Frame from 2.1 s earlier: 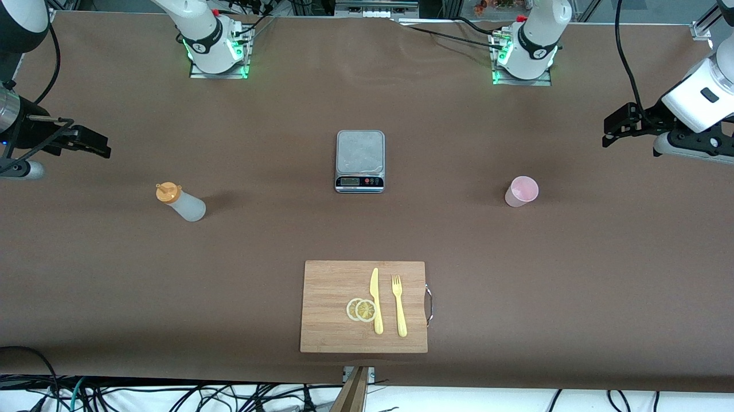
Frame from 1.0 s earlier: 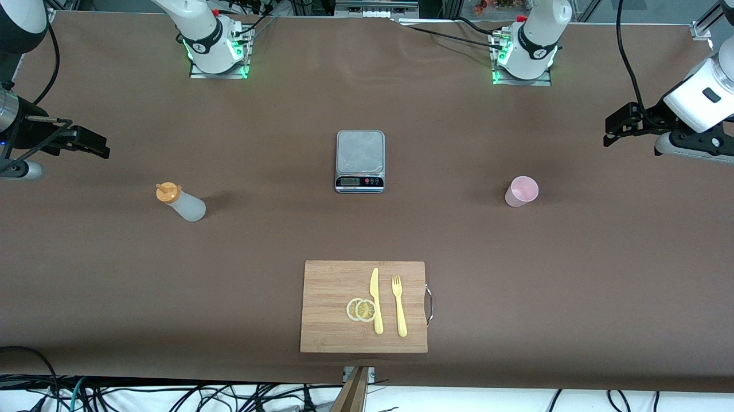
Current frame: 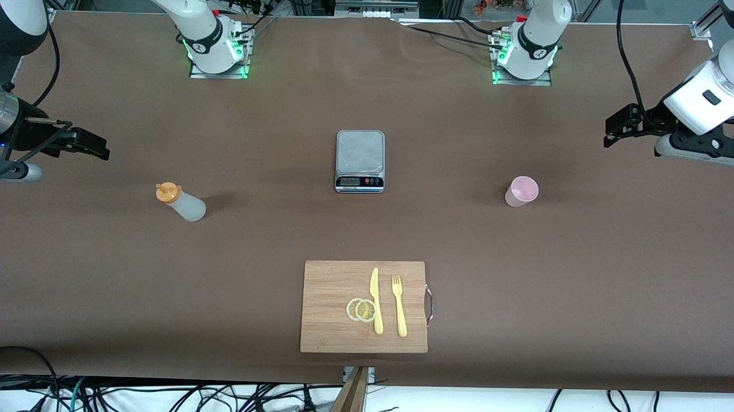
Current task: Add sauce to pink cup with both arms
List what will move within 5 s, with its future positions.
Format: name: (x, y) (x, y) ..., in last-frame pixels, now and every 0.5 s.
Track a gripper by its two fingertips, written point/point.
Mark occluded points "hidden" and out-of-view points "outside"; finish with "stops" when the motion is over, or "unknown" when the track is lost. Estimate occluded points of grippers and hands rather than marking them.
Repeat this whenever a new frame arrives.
robot's left gripper: (607, 143)/(653, 151) (607, 143)/(653, 151) (606, 143)/(652, 151) (606, 143)/(652, 151) (606, 143)/(652, 151) (606, 143)/(652, 151) (603, 147)/(648, 154) (603, 155)/(646, 161) (579, 181)/(616, 185) (553, 182)/(587, 186) (530, 184)/(559, 186)
robot's right gripper: (60, 153)/(105, 156) (59, 153)/(105, 156) (59, 153)/(105, 156) (59, 153)/(105, 156) (59, 153)/(104, 156) (59, 153)/(104, 156) (56, 157)/(101, 160) (61, 165)/(106, 168) (59, 165)/(104, 168) (63, 169)/(107, 172) (67, 172)/(111, 175)

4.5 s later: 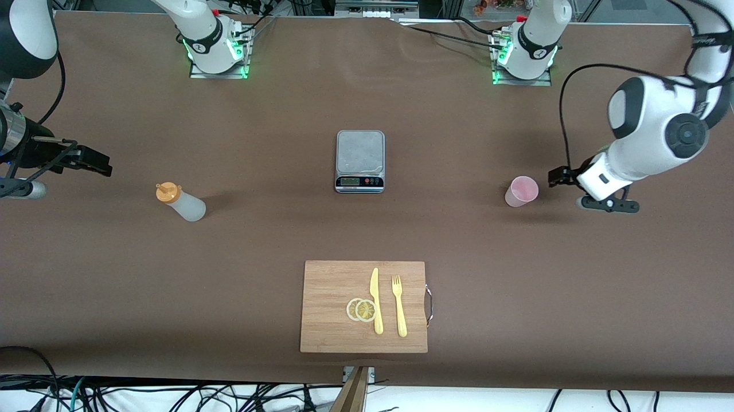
pink cup: (522, 191) (522, 191) (521, 191) (520, 191) (512, 187) (463, 171) (394, 141) (366, 137) (360, 145) (359, 150) (361, 153)
robot's left gripper: (552, 183)/(584, 187) (530, 184)/(559, 186) (522, 190)/(550, 191) (523, 192)/(531, 193) (527, 192)/(529, 192) (474, 173)/(475, 173) (406, 141)/(407, 141) (371, 135)/(372, 135) (370, 146)/(371, 146) (362, 153)/(381, 151) (413, 160)/(446, 156)
robot's right gripper: (63, 169)/(107, 172) (67, 172)/(111, 175) (68, 175)/(112, 176) (68, 175)/(112, 176) (67, 175)/(111, 176) (67, 175)/(111, 176) (66, 175)/(110, 176) (66, 175)/(111, 176) (66, 175)/(110, 176) (70, 179)/(113, 181) (61, 185)/(104, 177)

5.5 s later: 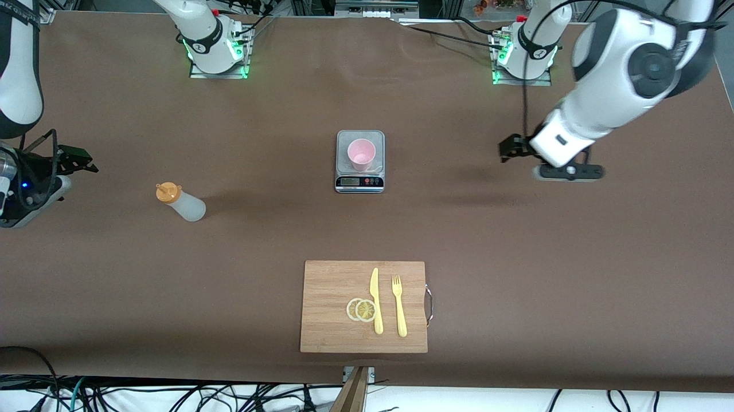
robot's left gripper: (503, 158)/(540, 159) (559, 147)/(601, 147) (570, 148)/(613, 148) (577, 150)/(620, 149) (597, 152)/(642, 152) (608, 156)/(653, 157) (606, 160)/(650, 161) stops
robot's right gripper: (61, 196)/(93, 170) (92, 201)/(106, 168) (127, 215)/(130, 182) (154, 208)/(155, 177) (165, 208)/(166, 177) (171, 210)/(173, 180) (183, 212)/(185, 182) (195, 211)/(196, 187) (199, 208)/(199, 200) (202, 216)/(201, 209) (203, 219)/(202, 212)

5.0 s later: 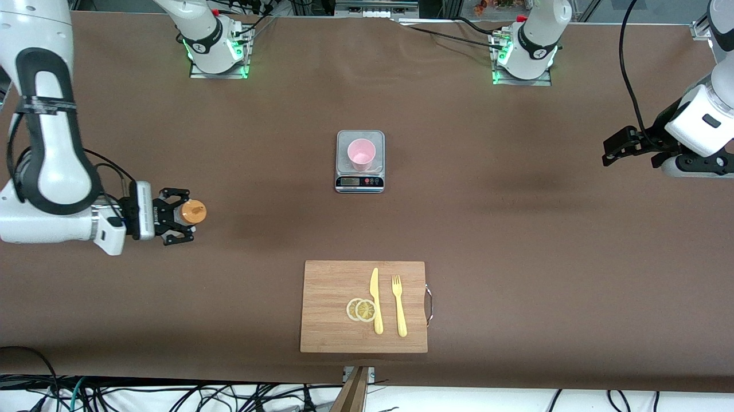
sauce bottle with orange cap: (189, 212) (221, 211) (246, 202) (279, 187) (295, 177) (305, 170) (313, 164) (315, 159) (313, 158) (311, 161) (308, 166)
robot's right gripper: (205, 219)/(204, 212) (235, 217)/(234, 210) (254, 207)/(254, 200) (282, 191)/(283, 184) (306, 179)/(306, 171) (314, 176)/(313, 169) (321, 171)/(319, 165) stops

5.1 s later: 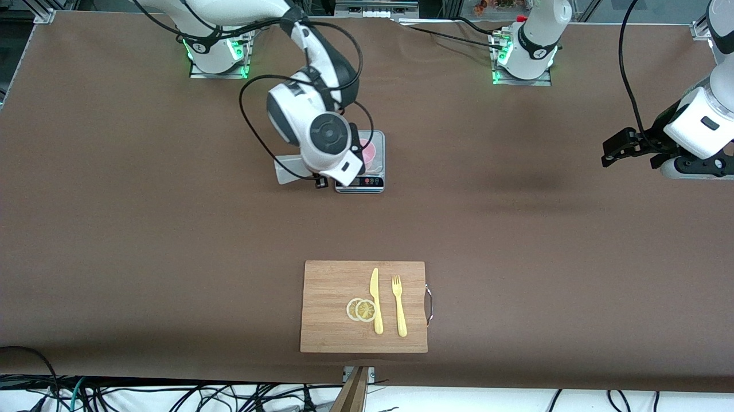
sauce bottle with orange cap: (307, 167) (272, 184) (236, 201) (209, 214) (191, 222) (188, 219) (185, 216) stops
robot's right gripper: (315, 171)/(314, 164) (297, 187)/(295, 180) (255, 210)/(253, 203) (226, 219)/(225, 212) (208, 223)/(208, 216) (203, 218)/(203, 211) (199, 213)/(199, 207) (197, 213)/(198, 206) (189, 225)/(191, 199) (165, 228)/(171, 198) (119, 232)/(124, 200)

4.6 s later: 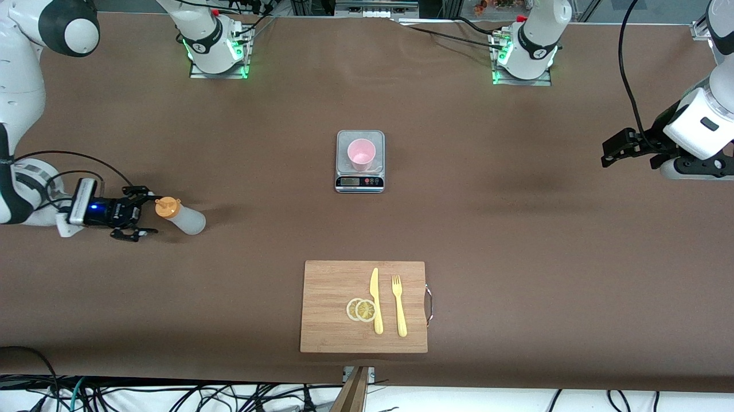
robot's right gripper: (157, 229)/(163, 199) (111, 234)/(115, 200) (102, 241)/(104, 204) (124, 234)/(126, 196) (129, 218)/(146, 185) (135, 197)/(162, 174) (133, 171)/(169, 160) (94, 181)/(135, 173) (56, 169)/(100, 163) (60, 148)/(102, 145) (73, 145)/(116, 144)

